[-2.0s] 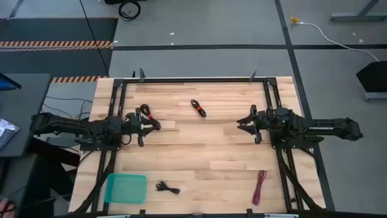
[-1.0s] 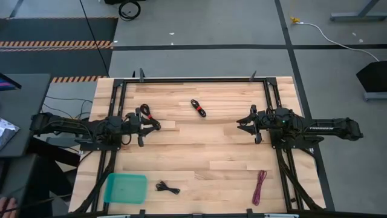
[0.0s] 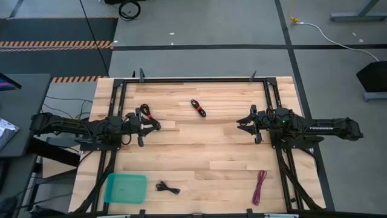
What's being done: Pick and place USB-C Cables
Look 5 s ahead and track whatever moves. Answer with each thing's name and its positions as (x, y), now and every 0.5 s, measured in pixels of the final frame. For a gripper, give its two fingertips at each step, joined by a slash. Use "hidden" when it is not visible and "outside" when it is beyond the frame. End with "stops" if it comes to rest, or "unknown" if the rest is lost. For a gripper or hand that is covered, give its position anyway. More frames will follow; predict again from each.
robot's left gripper: (158, 122)/(158, 127) (158, 122)/(158, 127) (158, 122)/(158, 127) (158, 122)/(158, 127) (158, 122)/(158, 127) (158, 121)/(158, 126) (157, 120)/(158, 124) (154, 112)/(156, 116) (145, 97)/(152, 106) (158, 97)/(160, 107) (150, 114)/(149, 121)
robot's right gripper: (237, 126)/(236, 121) (237, 126)/(236, 121) (237, 126)/(236, 121) (237, 126)/(236, 121) (238, 124)/(237, 119) (240, 117)/(239, 112) (241, 113)/(241, 108) (243, 103)/(246, 98) (244, 100)/(247, 95) (242, 106)/(244, 100) (243, 108)/(245, 102)

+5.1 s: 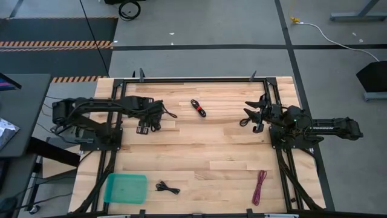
large black cable with red strap: (150, 117) (150, 117) (149, 117) (145, 126) (141, 134) hidden hidden hidden hidden (128, 189) (128, 189)
robot's left gripper: (150, 115)/(149, 122) (154, 119)/(152, 125) (151, 123)/(151, 124) (155, 113)/(155, 113) (154, 128)/(154, 129) (144, 160)/(145, 161) (134, 177)/(134, 178) (133, 183)/(133, 184) (134, 182)/(135, 185) (136, 176)/(139, 185) (166, 175)/(167, 183)
robot's right gripper: (243, 108)/(245, 102) (243, 109)/(244, 102) (245, 107)/(247, 100) (247, 104)/(250, 98) (249, 103)/(252, 97) (250, 103)/(251, 97) (248, 106)/(249, 100) (243, 110)/(243, 105) (242, 114)/(242, 108) (242, 114)/(242, 108) (242, 118)/(241, 112)

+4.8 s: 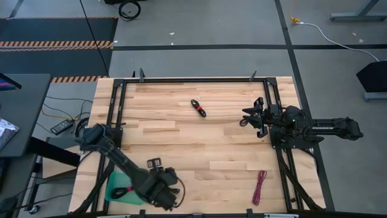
thin black bundled cable: (167, 188) hidden hidden hidden hidden hidden hidden hidden hidden hidden (133, 181)
robot's left gripper: (161, 175)/(163, 184) (170, 181)/(171, 189) (167, 185)/(167, 193) (165, 188)/(165, 189) (158, 174)/(158, 176) (143, 181)/(143, 182) (129, 187)/(129, 189) (128, 180)/(130, 187) (132, 179)/(134, 187) (158, 156)/(159, 163) (203, 135)/(206, 142)
robot's right gripper: (242, 116)/(242, 110) (242, 118)/(241, 112) (241, 119)/(241, 113) (241, 119)/(241, 113) (241, 119)/(240, 113) (240, 120)/(239, 114) (240, 120)/(239, 115) (239, 121)/(238, 115) (239, 121)/(238, 115) (238, 121)/(237, 115) (231, 109)/(232, 103)

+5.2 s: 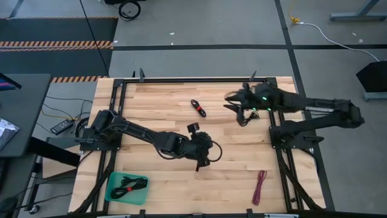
small black cable with red strap: (198, 108) (198, 108) (198, 108) (196, 109) (193, 113) (193, 113) (193, 114) (192, 114) (193, 115) (193, 119) (192, 122)
robot's left gripper: (210, 139)/(211, 145) (213, 163)/(213, 166) (210, 168)/(210, 171) (209, 169)/(209, 172) (185, 159)/(186, 161) (186, 161)/(187, 163) (186, 162)/(187, 165) (187, 165)/(188, 167) stops
robot's right gripper: (223, 105)/(224, 99) (207, 108)/(209, 103) (200, 116)/(202, 112) (202, 113)/(202, 112) (202, 113)/(202, 113) (203, 116)/(203, 111) (201, 123)/(202, 114) (199, 122)/(200, 114) (202, 116)/(203, 115) (204, 118)/(204, 117) (203, 121)/(202, 118)

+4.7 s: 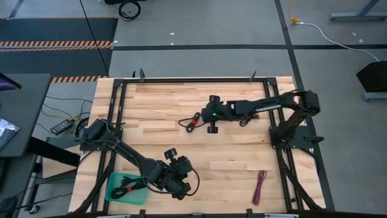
small black cable with red strap: (193, 122) (192, 123) (191, 123) (194, 129) (197, 137) (200, 145) (201, 149) (199, 152) (198, 153) stops
robot's left gripper: (187, 165)/(188, 167) (187, 166)/(188, 169) (185, 167)/(186, 170) (185, 168)/(186, 170) (187, 164)/(187, 167) (187, 158)/(188, 164) (187, 154)/(189, 163) (191, 153)/(193, 163) (192, 152)/(194, 158) (192, 158)/(192, 159) (191, 158)/(192, 160)
robot's right gripper: (203, 114)/(203, 114) (199, 123)/(198, 116) (194, 124)/(191, 115) (196, 117)/(196, 115) (201, 131)/(201, 129) (202, 144)/(202, 142) (202, 150)/(201, 149) (200, 152)/(199, 150) (199, 154)/(198, 152) (199, 155)/(198, 152) (201, 158)/(198, 151)

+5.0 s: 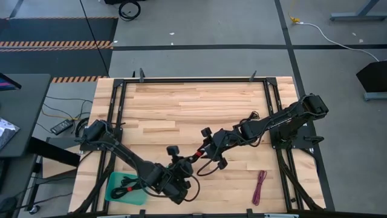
small black cable with red strap: (197, 155) (184, 163) (172, 171) hidden hidden hidden hidden hidden hidden (129, 194) (129, 194)
robot's left gripper: (191, 158)/(192, 160) (183, 162)/(183, 163) (168, 171)/(169, 173) (155, 177)/(155, 179) (131, 198)/(132, 200) (116, 200)/(117, 202) (112, 193)/(113, 195) (114, 189)/(119, 196) (128, 181)/(132, 188) (177, 168)/(179, 176) (205, 169)/(206, 177)
robot's right gripper: (201, 158)/(198, 151) (208, 159)/(204, 151) (215, 161)/(210, 152) (218, 161)/(214, 153) (219, 161)/(215, 153) (217, 162)/(213, 153) (216, 162)/(212, 154) (216, 162)/(212, 154) (216, 153)/(214, 145) (225, 131)/(226, 123) (233, 127)/(235, 119)

